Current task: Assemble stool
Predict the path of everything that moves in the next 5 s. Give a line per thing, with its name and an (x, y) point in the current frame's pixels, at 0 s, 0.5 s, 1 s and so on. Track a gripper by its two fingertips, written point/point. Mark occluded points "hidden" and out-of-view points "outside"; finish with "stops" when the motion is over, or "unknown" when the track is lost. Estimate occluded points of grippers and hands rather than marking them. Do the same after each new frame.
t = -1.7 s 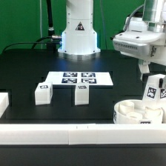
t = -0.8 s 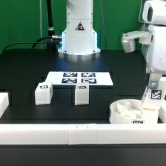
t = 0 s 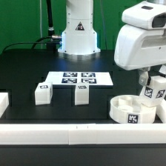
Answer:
white round stool seat: (133, 109) (135, 109) (137, 110) (138, 111) (138, 111) (137, 110) stops
white tagged stool leg: (153, 92) (154, 93) (155, 94) (153, 94) (153, 94) (150, 93) (149, 93) stops
gripper: (147, 84)/(158, 82) (146, 85)/(161, 83) (148, 84)/(164, 84) (149, 84)/(164, 86) (153, 83)/(164, 87) (156, 82)/(164, 87) (152, 72)/outside (150, 70)/outside (149, 73)/outside (151, 75)/outside (157, 78)/(165, 69)

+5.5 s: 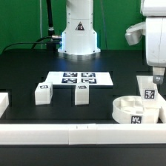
white round stool seat: (136, 110) (136, 110) (135, 110) (135, 111) (135, 111) (136, 111) (138, 111) (139, 112) (139, 112) (139, 112) (138, 111)
white tagged stool leg: (149, 93) (149, 93) (148, 94) (148, 94) (149, 94) (151, 94) (153, 94) (155, 94) (156, 95) (157, 95) (158, 95)
gripper: (158, 82)/(159, 72) (151, 87)/(151, 77) (148, 91)/(149, 81) (148, 90)/(149, 84) (147, 89)/(153, 84) (145, 88)/(157, 85) (147, 87)/(163, 86) (147, 87)/(164, 87) (150, 86)/(165, 88) (155, 85)/(164, 89) (158, 85)/(162, 90)

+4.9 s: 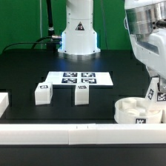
gripper: (158, 85)/(163, 90) (160, 85)/(161, 90) (159, 79)/(161, 87) (151, 57)/(158, 62) (139, 63)/(151, 67) (122, 64)/(140, 66) (109, 66)/(139, 65) (105, 68)/(138, 65) (93, 75)/(124, 74) (85, 77)/(115, 76) (62, 88)/(91, 87)

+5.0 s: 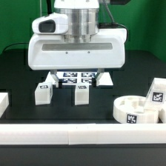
white tagged stool leg: (82, 93) (82, 93) (82, 93) (82, 93) (82, 93) (83, 93) (84, 93) (91, 82) (98, 76) (102, 79) (107, 81)
gripper: (62, 88)/(91, 87) (64, 88)/(92, 87) (69, 88)/(96, 86) (66, 87)/(93, 87) (69, 92)/(95, 92) (70, 98)/(97, 97) (77, 98)/(90, 98) (83, 88)/(97, 87) (90, 79)/(104, 79) (99, 77)/(114, 76) (101, 80)/(116, 80)

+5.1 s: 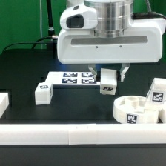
white tagged stool leg: (108, 82) (112, 79) (116, 77) (117, 76) (118, 77) (116, 80) (120, 81) (125, 82) (127, 84) (129, 87) (130, 90)
gripper: (101, 80)/(117, 79) (107, 70)/(124, 69) (105, 65)/(122, 64) (108, 66)/(125, 65) (111, 68)/(128, 66) (107, 71)/(124, 70) (111, 72)/(128, 71) (116, 72)/(132, 70) (123, 73)/(139, 71) (122, 78)/(138, 76) (121, 82)/(138, 80)

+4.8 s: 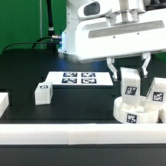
white round stool seat: (136, 110) (134, 109) (130, 110) stops
white tagged stool leg: (157, 95) (155, 94) (151, 94) stops
white tagged stool leg: (130, 89) (128, 91) (124, 90) (120, 90) (119, 91) stops
gripper: (122, 80)/(138, 78) (120, 83)/(137, 81) (115, 82)/(133, 80) (108, 77)/(141, 75) (106, 66)/(141, 62) (111, 68)/(146, 64) (113, 66)/(147, 60) (114, 67)/(145, 60) (118, 68)/(139, 60) (118, 71)/(127, 62) (118, 75)/(123, 66)

